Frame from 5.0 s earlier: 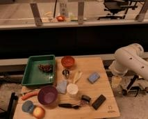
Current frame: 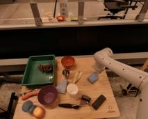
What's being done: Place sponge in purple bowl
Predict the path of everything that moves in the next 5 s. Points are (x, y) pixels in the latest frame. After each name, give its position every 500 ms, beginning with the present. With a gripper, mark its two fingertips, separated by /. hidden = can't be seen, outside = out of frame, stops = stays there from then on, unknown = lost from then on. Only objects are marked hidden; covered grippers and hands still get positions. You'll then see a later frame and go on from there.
blue rectangular sponge: (93, 78) (93, 78) (93, 78) (93, 78) (93, 78) (93, 78) (92, 77) (91, 75) (90, 74) (90, 73) (89, 72)
robot's right gripper: (100, 78)/(92, 66) (99, 79)/(91, 68) (99, 79)/(91, 68) (99, 79)/(92, 68) (100, 79)/(92, 68) (100, 79)/(92, 68) (98, 80)/(90, 70) (96, 77)/(92, 73) (92, 74)/(92, 73) (91, 72)/(90, 71) (92, 70)/(89, 67)

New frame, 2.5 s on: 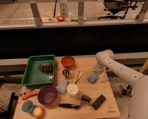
blue rectangular sponge: (93, 78) (92, 77) (91, 75) (90, 74) (90, 73) (89, 72) (89, 69) (89, 65) (89, 63) (89, 61) (87, 62)
robot's right gripper: (100, 79)/(92, 68) (98, 80)/(90, 70) (96, 77)/(92, 73) (92, 74)/(92, 73) (91, 72)/(90, 71) (92, 70)/(89, 67) (92, 66)/(91, 65) (93, 63)/(92, 62) (92, 61)/(91, 60) (92, 59)/(91, 58) (87, 60)/(86, 59)

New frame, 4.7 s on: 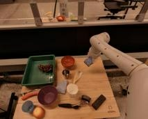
blue rectangular sponge: (89, 61) (85, 63) (81, 65) (78, 66) (74, 68) (70, 70) (68, 69) (68, 67) (65, 67) (59, 69) (54, 73)
robot's right gripper: (91, 59)/(90, 58) (84, 61)/(83, 60) (78, 64)/(77, 63) (74, 66)/(72, 66) (70, 69)/(69, 68) (70, 67)/(68, 67) (70, 65)/(68, 64) (69, 64)/(68, 64) (68, 63)/(67, 63) (58, 65)/(57, 65) (54, 69)/(53, 69)

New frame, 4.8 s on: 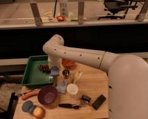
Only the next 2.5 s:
blue rectangular sponge: (55, 71) (52, 76) (49, 81) (48, 85) (48, 88) (48, 89)
robot's right gripper: (55, 67)/(54, 67) (52, 72)/(51, 72) (50, 77)/(49, 77) (48, 82)/(47, 82) (47, 85)/(46, 85) (48, 86)/(46, 87)

